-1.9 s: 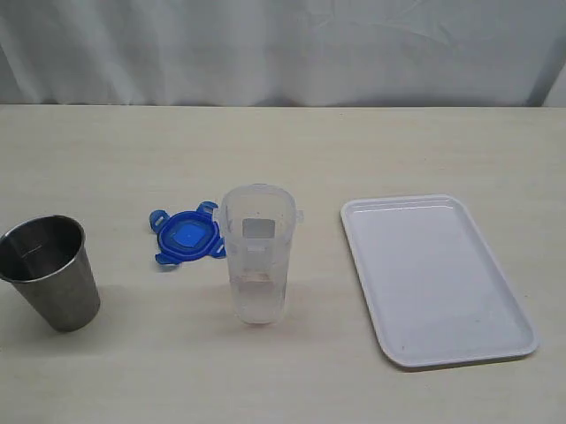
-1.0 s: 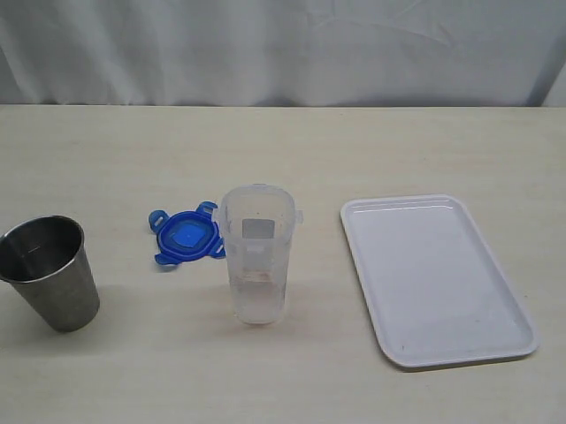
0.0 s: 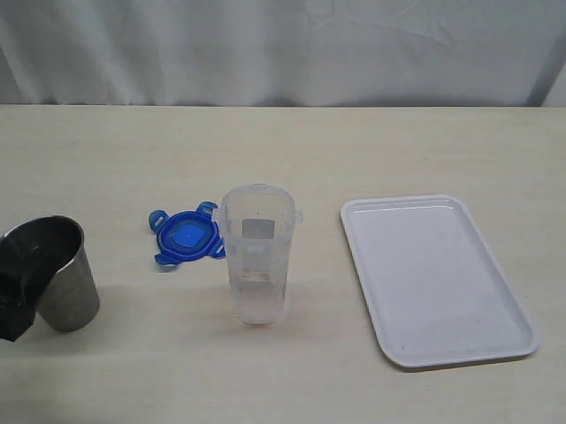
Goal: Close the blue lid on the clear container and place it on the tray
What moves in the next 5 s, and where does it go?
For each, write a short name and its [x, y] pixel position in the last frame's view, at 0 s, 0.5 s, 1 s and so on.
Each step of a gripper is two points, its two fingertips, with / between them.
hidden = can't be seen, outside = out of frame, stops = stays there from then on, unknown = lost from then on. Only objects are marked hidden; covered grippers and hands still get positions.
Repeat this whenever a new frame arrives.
steel cup: [50, 273] [54, 271] [58, 269] [60, 268] [60, 268] [60, 268] [60, 268] [60, 268] [61, 268] [70, 261] [76, 216]
robot gripper: [58, 258]/[7, 237] [73, 275]/[14, 253] [87, 291]/[21, 270] [103, 297]/[33, 278] [108, 282]/[41, 264] [110, 269]/[45, 251] [111, 267]/[46, 249] [110, 267]/[47, 250] [108, 268]/[49, 251] [115, 259]/[58, 242] [120, 215]/[64, 200]

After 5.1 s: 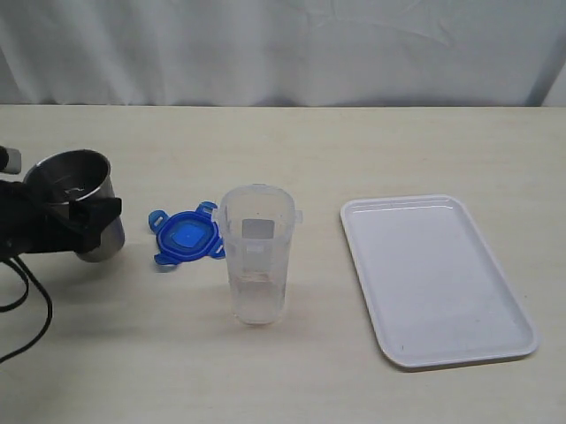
steel cup: [77, 205] [121, 143] [170, 112] [189, 131] [197, 145] [198, 153] [199, 160] [202, 153] [207, 138] [210, 127] [224, 129]
robot gripper: [120, 205]/[65, 190] [161, 149]/[108, 130] [209, 126]/[156, 101] [224, 148]/[172, 117] [230, 165]/[179, 128] [228, 177]/[181, 130] [226, 189]/[182, 131] [229, 187]/[186, 121] [236, 176]/[190, 103] [240, 164]/[192, 92] [253, 162]/[205, 100]

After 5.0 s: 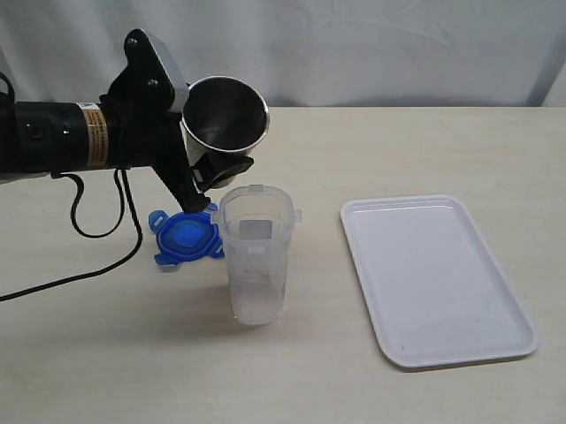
steel cup: [224, 129] [227, 127] [228, 138] [230, 141] [231, 143] stops
robot gripper: [253, 162]/[205, 100] [256, 163]/[209, 97] [252, 177]/[213, 100] [250, 183]/[218, 101] [249, 185]/[221, 102] [248, 188]/[224, 103] [246, 189]/[227, 104] [245, 190]/[230, 104] stops

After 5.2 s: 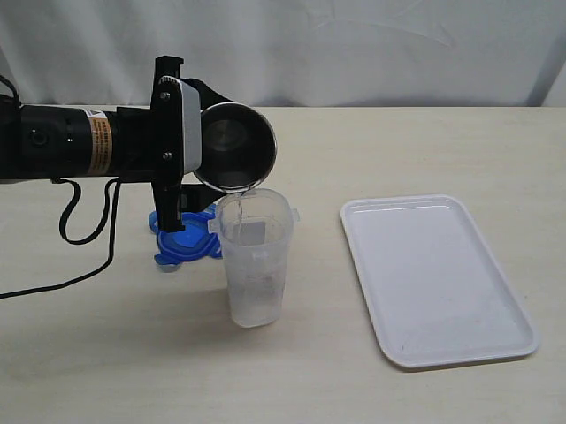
steel cup: [233, 148] [233, 146] [233, 145] [233, 145] [228, 136] [193, 111] [125, 82] [136, 98] [147, 114] [156, 126] [156, 126]
robot gripper: [243, 188]/[233, 104] [243, 186]/[235, 103] [243, 185]/[236, 102] [243, 185]/[236, 102] [245, 173]/[222, 98] [223, 133]/[176, 86] [160, 76]/[113, 67] [171, 94]/[125, 85] [182, 111]/[137, 103] [191, 125]/[147, 117] [189, 130]/[146, 121]

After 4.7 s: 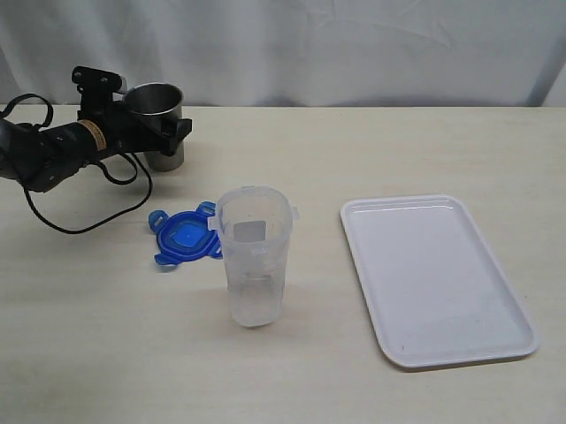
robot gripper: [191, 125]/[147, 117] [188, 132]/[145, 123] [184, 147]/[144, 134] [170, 153]/[133, 139] [164, 164]/[139, 151] [149, 179]/[140, 164] [155, 191]/[154, 175] [168, 194]/[170, 179] [172, 193]/[174, 184] [172, 196]/[174, 191] [178, 220]/[183, 210]

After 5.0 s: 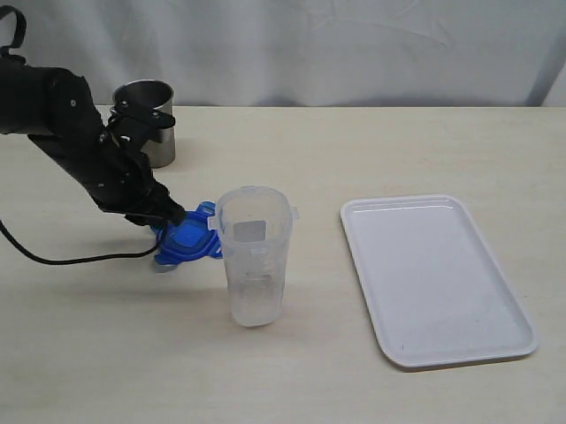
blue lid: [188, 235] [188, 235] [188, 235] [188, 235] [188, 235] [188, 235] [180, 226] [178, 225] [183, 228] [189, 230] [183, 235]
robot gripper: [180, 223]/[185, 212] [178, 226]/[184, 209] [176, 224]/[183, 206] [176, 224]/[184, 206] [169, 220]/[177, 201] [164, 221]/[171, 206] [169, 213]/[174, 205] [170, 210]/[174, 203] [169, 215]/[174, 206] [168, 222]/[174, 211] [170, 219]/[174, 211]

